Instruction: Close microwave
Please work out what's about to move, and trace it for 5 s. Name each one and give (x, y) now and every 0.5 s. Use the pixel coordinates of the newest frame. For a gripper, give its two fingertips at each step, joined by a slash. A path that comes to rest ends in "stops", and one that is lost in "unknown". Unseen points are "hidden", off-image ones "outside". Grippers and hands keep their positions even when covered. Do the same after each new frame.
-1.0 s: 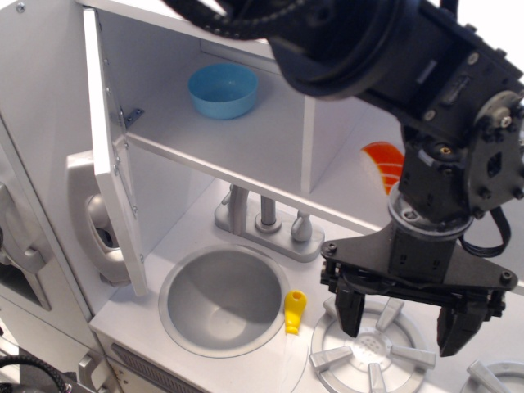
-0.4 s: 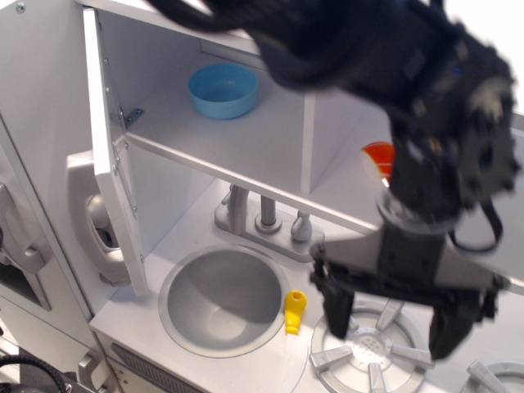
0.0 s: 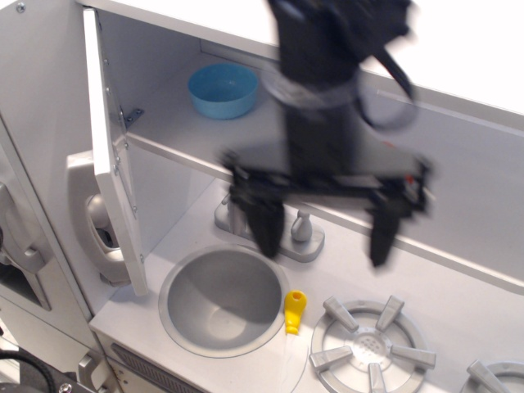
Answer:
white microwave door: (111, 154) (111, 154) (111, 154) (111, 154) (111, 154) (135, 149) (172, 133) (178, 129) (179, 128) (181, 126) (192, 119)
black robot gripper: (270, 257)/(378, 266) (154, 173)/(253, 169) (61, 102)/(148, 88) (54, 92)/(137, 81) (60, 113)/(137, 101) (113, 131)/(189, 117) (187, 129)/(271, 114) (150, 149)/(238, 136) (56, 148)/(138, 136) (64, 127)/(140, 116) (106, 124)/(177, 113)

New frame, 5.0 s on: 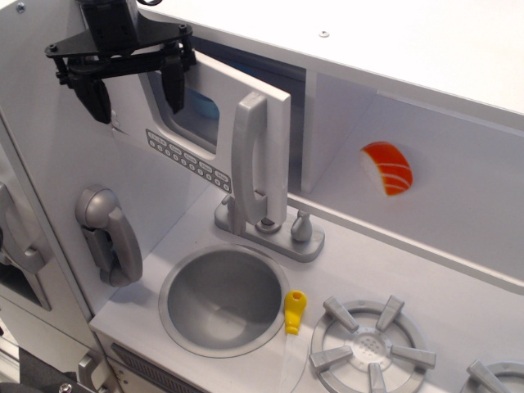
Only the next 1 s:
white microwave door: (192, 119) (199, 111) (201, 110)
black robot gripper: (106, 124)/(177, 113) (124, 111)/(195, 99) (124, 128)/(195, 118)

